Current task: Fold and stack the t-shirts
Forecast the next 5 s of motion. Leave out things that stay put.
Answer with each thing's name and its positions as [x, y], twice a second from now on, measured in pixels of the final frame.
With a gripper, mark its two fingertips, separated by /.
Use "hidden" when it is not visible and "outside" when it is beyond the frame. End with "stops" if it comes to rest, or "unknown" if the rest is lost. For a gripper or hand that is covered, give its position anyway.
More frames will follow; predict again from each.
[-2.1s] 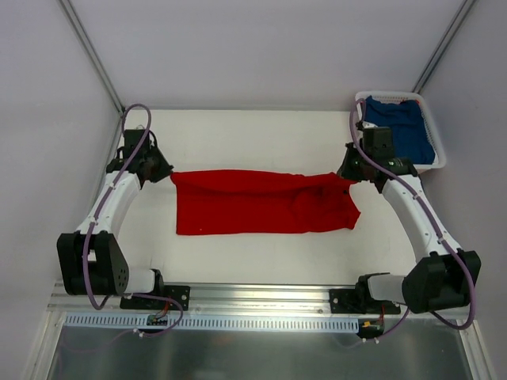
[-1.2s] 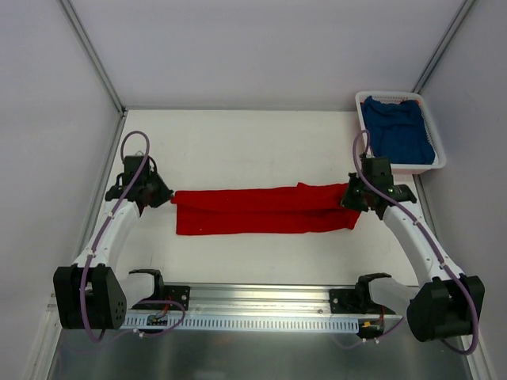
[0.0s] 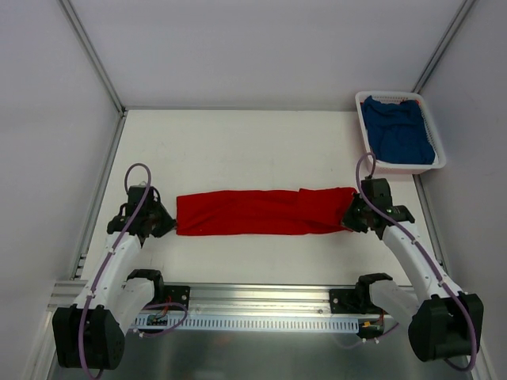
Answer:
robot's left gripper: [175, 225]/[176, 224] [169, 226]/[169, 226] [168, 228]/[168, 227] [159, 235]/[176, 220] [157, 209]/[175, 194] [172, 209]/[191, 197] [183, 209]/[201, 199] [190, 210]/[209, 201] [192, 214]/[211, 206] [198, 225]/[216, 216] [199, 231]/[217, 221]
robot's right gripper: [341, 223]/[341, 223] [350, 224]/[350, 224] [353, 224]/[353, 224] [350, 224]/[357, 228] [351, 196]/[358, 200] [322, 209]/[329, 211] [313, 214]/[320, 215] [310, 214]/[318, 215] [303, 201]/[311, 202] [298, 182]/[305, 181] [294, 170]/[301, 169]

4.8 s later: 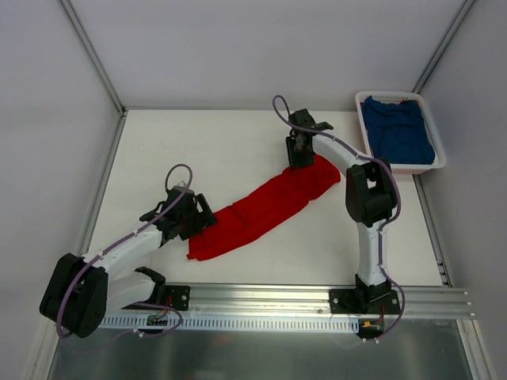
red t-shirt: [264, 207] [264, 207] [264, 208] [263, 208] [262, 199] [266, 192] [276, 190] [276, 192] [276, 193] stops
robot's left gripper: [198, 230]/[217, 221] [199, 231]/[218, 221] [200, 230]/[219, 221] [201, 231]/[220, 221] [207, 233]/[227, 225] [228, 233]/[250, 228] [259, 238]/[282, 236] [274, 254]/[297, 254] [278, 260]/[302, 260] [260, 248]/[289, 251] [231, 235]/[260, 234]
robot's right gripper: [294, 169]/[301, 168] [300, 170]/[308, 168] [309, 188]/[317, 187] [305, 190]/[313, 188] [297, 174]/[305, 172] [292, 163]/[300, 161] [288, 158]/[296, 156] [282, 154]/[291, 153] [281, 153]/[290, 152] [290, 147]/[299, 145] [293, 161]/[303, 159]

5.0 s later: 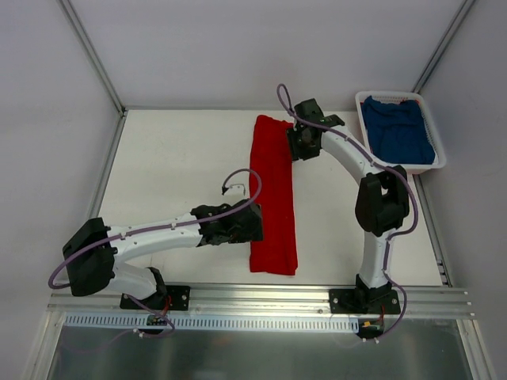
robot's left gripper: [231, 235]/[260, 233] [216, 222]/[243, 218] [219, 225]/[246, 221] [218, 227]/[245, 224] stops
robot's right gripper: [293, 161]/[303, 159] [280, 175]/[288, 173] [270, 173]/[277, 171] [270, 175]/[274, 173] [272, 176]/[276, 175] [276, 178]/[277, 177] [282, 174]/[282, 174] [285, 176]/[286, 175] [287, 177]/[287, 177] [296, 176]/[296, 176] [292, 178]/[300, 175]

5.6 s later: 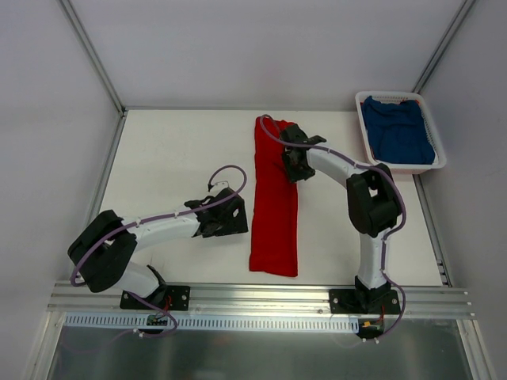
robot's left gripper: [217, 231]/[244, 228] [216, 232]/[243, 229] [222, 232]/[248, 229] [239, 240]/[264, 236] [236, 247]/[259, 240] [243, 252]/[264, 243] [248, 260]/[267, 250] [249, 262]/[263, 254] [250, 264]/[253, 262] [258, 263]/[258, 263] [246, 266]/[247, 265]
robot's right gripper: [296, 182]/[305, 179] [310, 181]/[319, 179] [308, 202]/[317, 199] [301, 225]/[312, 222] [299, 235]/[312, 236] [293, 250]/[306, 253] [292, 256]/[304, 259] [290, 256]/[297, 258] [294, 259]/[294, 259] [294, 260]/[294, 260] [292, 256]/[292, 256]

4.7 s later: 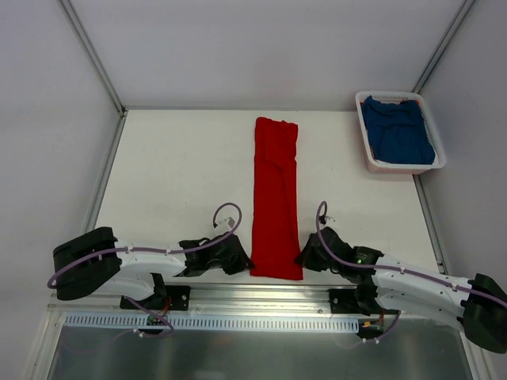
red t-shirt: [276, 199] [273, 197] [274, 191] [275, 179] [276, 171] [277, 170] [277, 168] [277, 167] stops
robot's left gripper: [253, 265]/[253, 265] [247, 260]/[247, 260] [247, 244]/[248, 244] [246, 214]/[247, 214] [251, 197]/[252, 197] [252, 187]/[252, 187] [254, 175]/[254, 175] [254, 173]/[254, 173] [255, 167]/[256, 167] [245, 164]/[264, 161] [244, 157]/[264, 154]
robot's right gripper: [296, 260]/[296, 260] [294, 253]/[294, 253] [293, 242]/[293, 242] [299, 217]/[299, 217] [303, 200]/[303, 200] [299, 189]/[299, 189] [297, 179]/[297, 179] [295, 175]/[295, 175] [294, 172]/[294, 172] [291, 165]/[298, 166] [291, 154]/[298, 156]

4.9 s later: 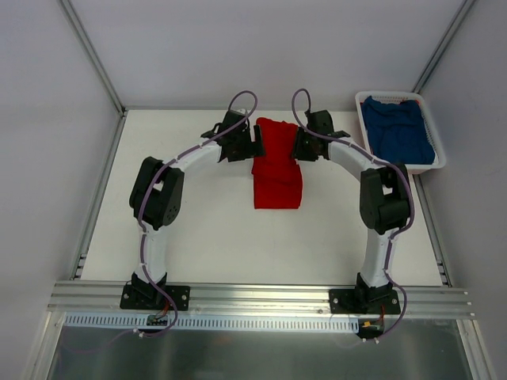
robot's left gripper: [245, 158]/[265, 154] [237, 170]/[258, 165] [238, 186]/[259, 182] [234, 191]/[255, 187] [233, 192]/[254, 188] [232, 193]/[253, 189] stops
robot's right gripper: [291, 157]/[298, 158] [294, 163]/[302, 164] [283, 186]/[283, 186] [280, 195]/[280, 195] [278, 182]/[278, 182] [280, 178]/[280, 178] [280, 184]/[280, 184] [277, 182]/[277, 182] [277, 175]/[277, 175] [287, 153]/[287, 153] [301, 154]/[308, 156]

